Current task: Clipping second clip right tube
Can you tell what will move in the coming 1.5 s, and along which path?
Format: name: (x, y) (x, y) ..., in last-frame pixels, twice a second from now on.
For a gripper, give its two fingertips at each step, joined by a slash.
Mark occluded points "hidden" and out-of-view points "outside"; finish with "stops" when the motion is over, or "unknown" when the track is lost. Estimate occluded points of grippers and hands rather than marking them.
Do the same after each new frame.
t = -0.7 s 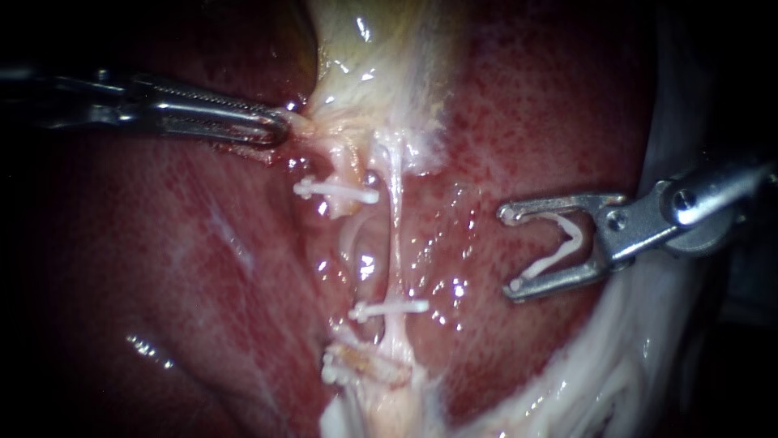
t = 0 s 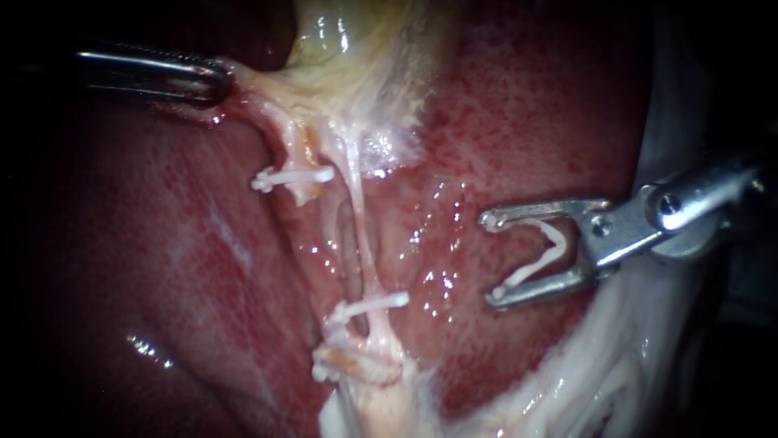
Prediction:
white surgical clip: (528, 253) (435, 260) (390, 269) (363, 290)
right gripper: (483, 220)/(490, 299) (398, 235)/(390, 300) (352, 250)/(348, 304) (317, 276)/(326, 327)

